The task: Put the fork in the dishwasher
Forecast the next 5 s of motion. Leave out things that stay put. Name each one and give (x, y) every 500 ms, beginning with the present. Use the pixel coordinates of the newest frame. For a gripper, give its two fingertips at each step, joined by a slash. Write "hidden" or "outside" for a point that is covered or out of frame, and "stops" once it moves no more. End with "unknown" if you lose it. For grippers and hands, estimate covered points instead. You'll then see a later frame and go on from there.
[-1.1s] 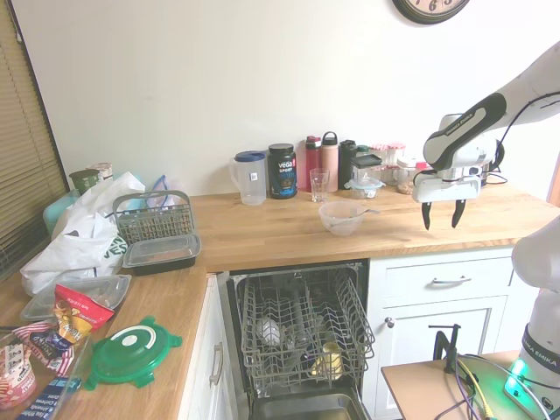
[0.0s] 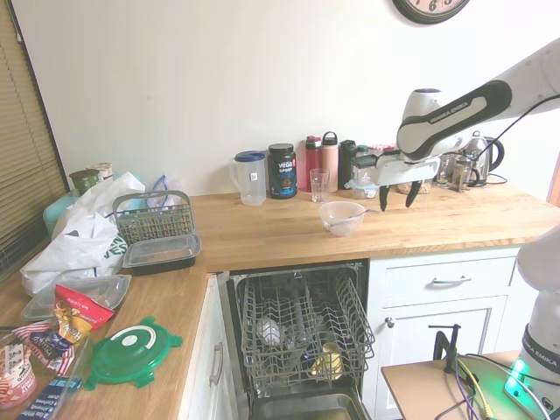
metal fork: (354, 217) (354, 217) (354, 217) (354, 217) (354, 217) (353, 218) (350, 218) (346, 218) (347, 211) (351, 226) (334, 267)
gripper: (407, 206)/(385, 210) (362, 194)/(342, 199) (354, 203)/(334, 206) (361, 216)/(341, 220) (357, 217)/(337, 222) (353, 225)/(339, 228) (349, 224)/(342, 226) (342, 224)/(342, 224) (342, 215)/(341, 216) (349, 226)/(348, 226) (331, 269)/(330, 270)

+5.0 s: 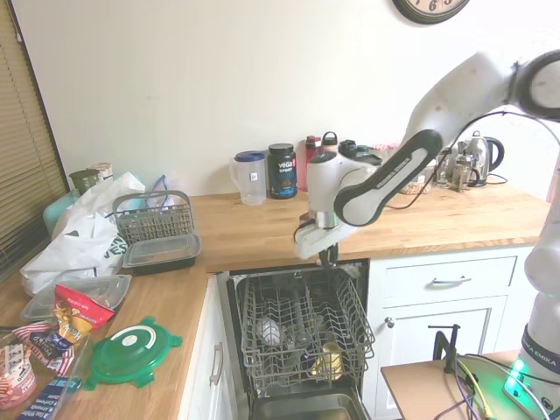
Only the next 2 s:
metal fork: (334, 267) (305, 287) (295, 304) (291, 319) (286, 334)
gripper: (331, 269)/(330, 270) (297, 297)/(296, 297) (293, 298)/(292, 299) (296, 291)/(289, 294) (305, 267)/(288, 273)

